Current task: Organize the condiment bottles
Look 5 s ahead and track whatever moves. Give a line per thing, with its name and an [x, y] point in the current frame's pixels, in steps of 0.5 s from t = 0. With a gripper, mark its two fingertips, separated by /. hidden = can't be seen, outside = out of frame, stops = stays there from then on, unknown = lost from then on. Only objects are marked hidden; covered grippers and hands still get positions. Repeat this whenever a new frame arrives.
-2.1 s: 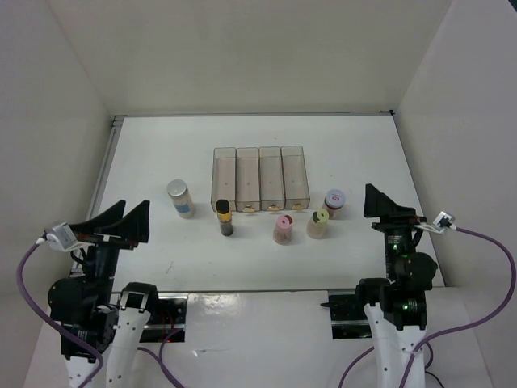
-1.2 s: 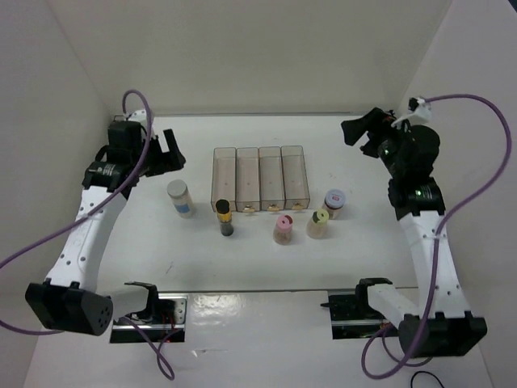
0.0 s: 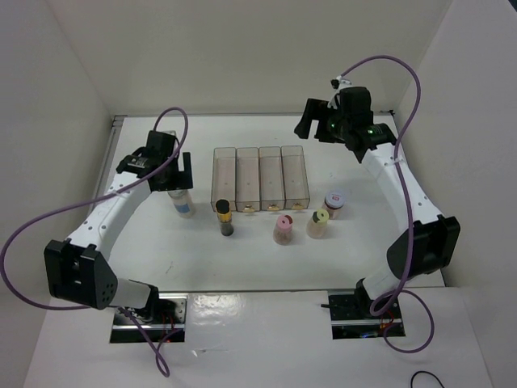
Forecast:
silver-capped bottle with blue label: [181, 199] [181, 199] [181, 199] [181, 199] [180, 193] [183, 166] [207, 145] [216, 144] [220, 147] [223, 151] [224, 155]
robot's left gripper: [159, 188]/[188, 185] [162, 188]/[190, 186] [164, 191]/[191, 189] [166, 192]/[188, 191] [167, 193]/[187, 191] [165, 152]/[186, 150] [197, 135]/[217, 136] [205, 135]/[224, 137] [210, 136]/[229, 138] [212, 141]/[231, 144] [215, 144]/[233, 147]
robot's right gripper: [296, 130]/[321, 133] [294, 135]/[319, 138] [294, 138]/[319, 141] [295, 141]/[319, 144] [295, 141]/[320, 144] [297, 143]/[322, 146] [299, 142]/[324, 146] [303, 145]/[328, 150] stops

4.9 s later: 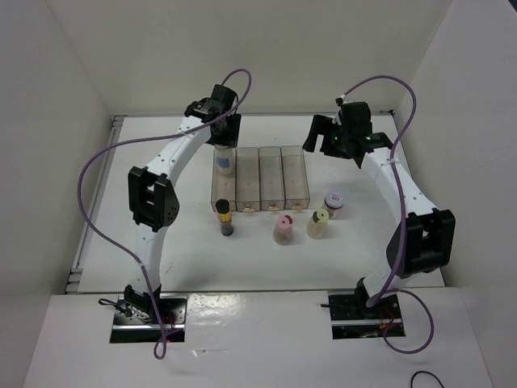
slim black and gold bottle: [225, 217] [225, 217] [225, 217] [225, 217] [225, 217] [225, 217] [224, 218] [223, 219] [230, 201] [262, 143] [253, 147]
robot's left gripper: [214, 144]/[233, 146] [216, 147]/[233, 150] [212, 149]/[238, 152] [184, 117]/[215, 115] [154, 159]/[183, 153] [152, 163]/[181, 157] [152, 166]/[180, 160] [151, 167]/[180, 161] [151, 167]/[180, 161] [154, 167]/[182, 161] [157, 172]/[185, 166]
robot's right gripper: [305, 146]/[329, 151] [303, 147]/[327, 152] [287, 148]/[311, 147] [242, 182]/[264, 166] [216, 211]/[239, 194] [211, 212]/[235, 197] [212, 210]/[230, 200] [213, 212]/[225, 205] [218, 186]/[232, 179] [259, 134]/[274, 131] [247, 135]/[260, 131]

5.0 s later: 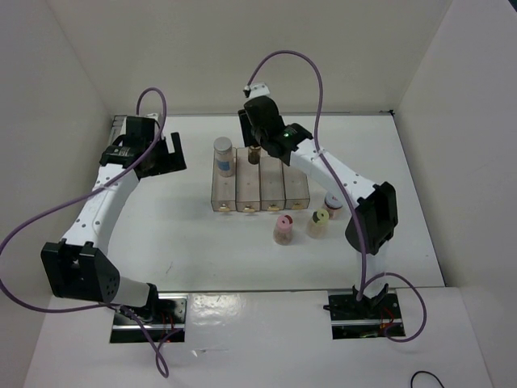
slim black and gold bottle: [253, 146] [250, 154] [248, 161] stops
robot's left gripper: [157, 171]/[184, 165] [158, 173]/[185, 168] [158, 174]/[186, 168] [158, 174]/[186, 168] [158, 174]/[186, 168] [161, 174]/[188, 168] [165, 182]/[191, 176] [153, 161]/[182, 156] [142, 164]/[172, 158] [145, 169]/[175, 164] [149, 172]/[177, 167]
robot's right gripper: [247, 134]/[261, 131] [242, 143]/[254, 139] [241, 152]/[253, 149] [240, 153]/[252, 149] [236, 154]/[256, 148] [245, 138]/[273, 132] [266, 213]/[293, 207] [272, 197]/[301, 195] [258, 220]/[286, 217] [262, 220]/[290, 218] [267, 219]/[295, 218]

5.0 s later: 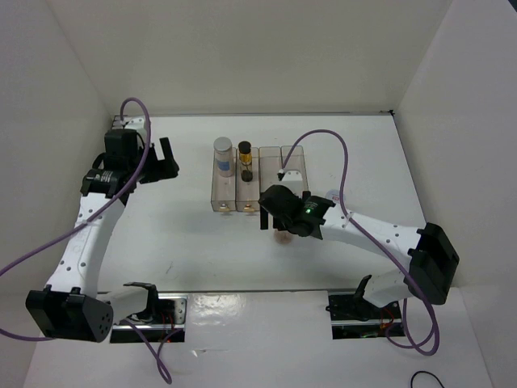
pink-capped bottle: [283, 230] [284, 232] [284, 232] [284, 232] [281, 222] [272, 184] [283, 167] [274, 166] stops
robot's left gripper: [149, 172]/[177, 167] [154, 178]/[181, 173] [157, 177]/[184, 172] stops
robot's right gripper: [267, 219]/[295, 218] [272, 213]/[301, 213] [274, 218]/[302, 217] [274, 222]/[298, 221] [278, 222]/[293, 221] [270, 175]/[286, 175] [279, 156]/[294, 157] [269, 156]/[283, 156] [267, 161]/[280, 160] [261, 159]/[284, 158] [271, 156]/[298, 157]

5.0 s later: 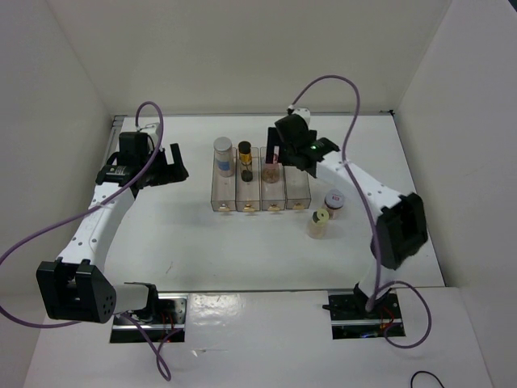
yellow-capped bottle: [317, 224] [317, 224] [317, 224] [317, 224] [314, 219] [295, 182] [280, 176] [276, 178] [274, 184] stops
robot's right gripper: [273, 156]/[300, 157] [299, 197]/[326, 202] [304, 206]/[330, 214] [308, 214]/[327, 221] [310, 215]/[325, 220] [294, 178]/[309, 181] [274, 172]/[288, 173] [272, 175]/[286, 176] [271, 181]/[285, 181] [265, 183]/[279, 183] [260, 182]/[286, 183]

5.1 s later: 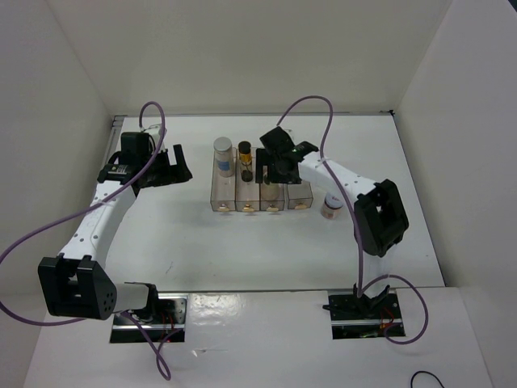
short white-lidded jar: [333, 204] [333, 204] [333, 204] [333, 204] [333, 204] [333, 197] [326, 178] [306, 167] [301, 174] [296, 179] [294, 180]
robot's right gripper: [261, 181]/[287, 182] [314, 163]/[341, 173] [326, 190]/[352, 202] [326, 192]/[350, 204] [328, 195]/[345, 203] [329, 196]/[346, 204] [326, 162]/[345, 171] [299, 161]/[317, 166] [294, 165]/[313, 169] [289, 170]/[307, 173] [286, 174]/[304, 177]

